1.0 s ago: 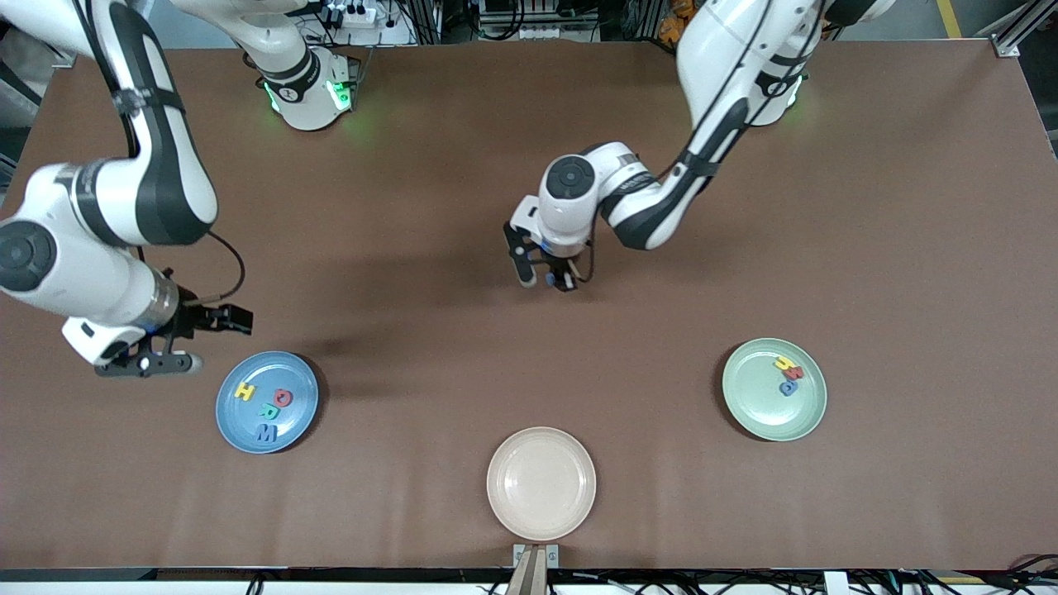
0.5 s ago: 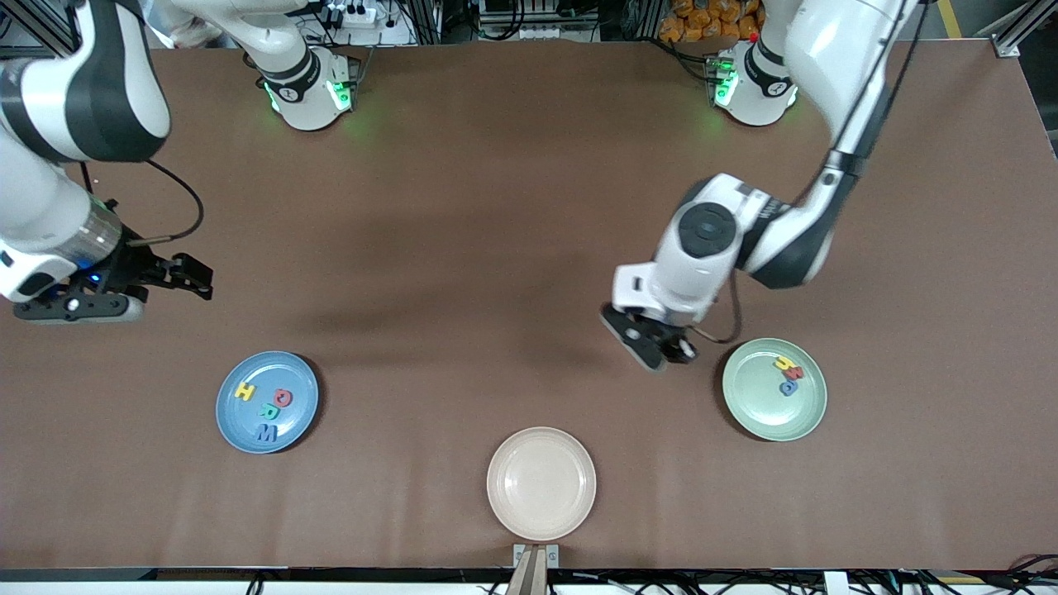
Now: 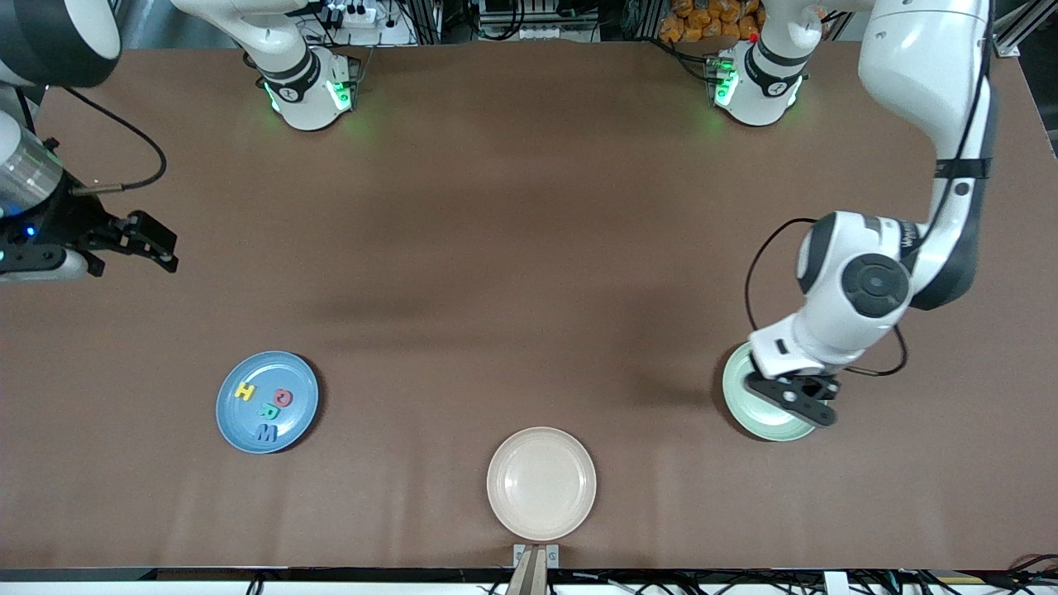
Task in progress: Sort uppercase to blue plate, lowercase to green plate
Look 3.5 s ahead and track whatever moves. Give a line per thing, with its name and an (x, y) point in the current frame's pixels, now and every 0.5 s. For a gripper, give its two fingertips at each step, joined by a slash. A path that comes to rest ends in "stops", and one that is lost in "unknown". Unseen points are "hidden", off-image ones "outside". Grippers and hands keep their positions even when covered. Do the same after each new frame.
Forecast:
robot's left gripper: (770, 386)/(784, 393) (783, 382)/(803, 390) (803, 375)/(861, 395) (867, 302)/(938, 319) (916, 238)/(989, 244) (876, 222)/(949, 232) (865, 220)/(939, 231) (868, 220)/(940, 229)
robot's right gripper: (107, 270)/(174, 266) (77, 226)/(151, 222) (63, 216)/(139, 213) (66, 209)/(139, 206) (56, 208)/(129, 206) stops

